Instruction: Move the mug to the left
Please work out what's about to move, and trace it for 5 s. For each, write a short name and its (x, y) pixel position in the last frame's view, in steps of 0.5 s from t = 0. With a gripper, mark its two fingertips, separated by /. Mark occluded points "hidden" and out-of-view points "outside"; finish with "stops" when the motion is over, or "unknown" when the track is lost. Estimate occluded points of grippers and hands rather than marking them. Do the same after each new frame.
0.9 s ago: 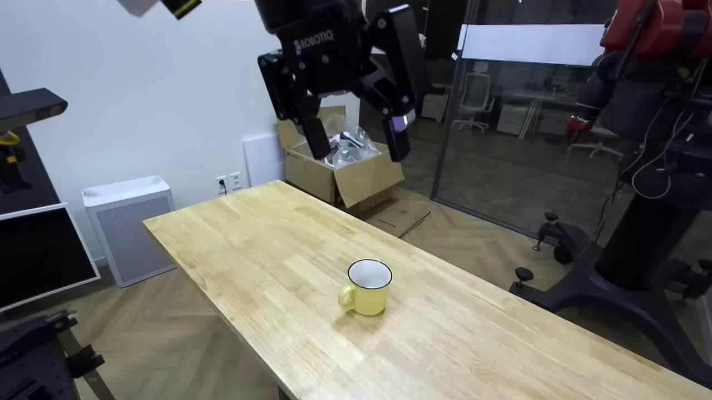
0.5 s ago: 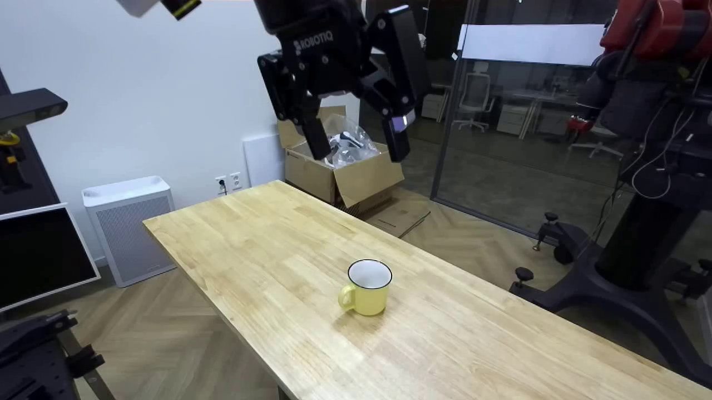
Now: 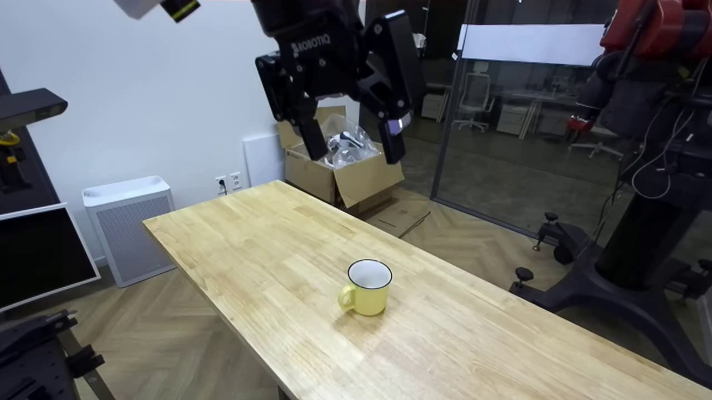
black two-finger Robotiq gripper: (318, 157)/(395, 161) (269, 188)/(333, 204) (272, 207)/(332, 221) (278, 225)/(335, 236) (286, 244)/(339, 253) (298, 262)/(347, 276) (302, 263)/(350, 275) (307, 268)/(353, 277) (312, 273)/(357, 280) (320, 278)/(359, 282) (334, 282)/(359, 284)

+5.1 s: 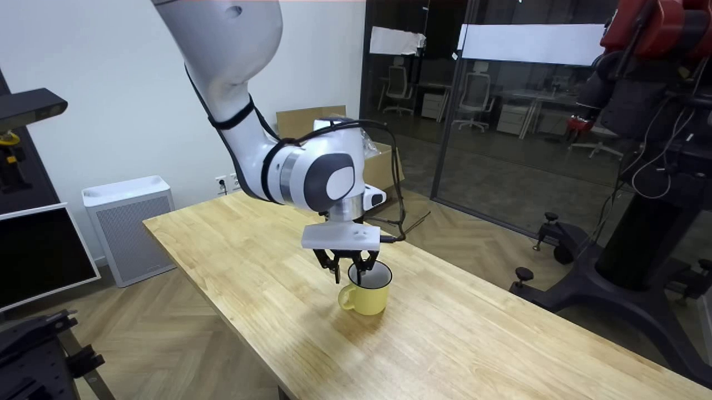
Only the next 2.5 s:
yellow mug with black rim: (367, 288) (368, 287) (349, 274) (339, 270) (330, 266) (320, 262)
black two-finger Robotiq gripper: (337, 283)/(359, 284) (348, 282)/(354, 282) (332, 270)/(337, 270) (319, 258)/(336, 258) (306, 246)/(336, 246) (295, 234)/(335, 234)

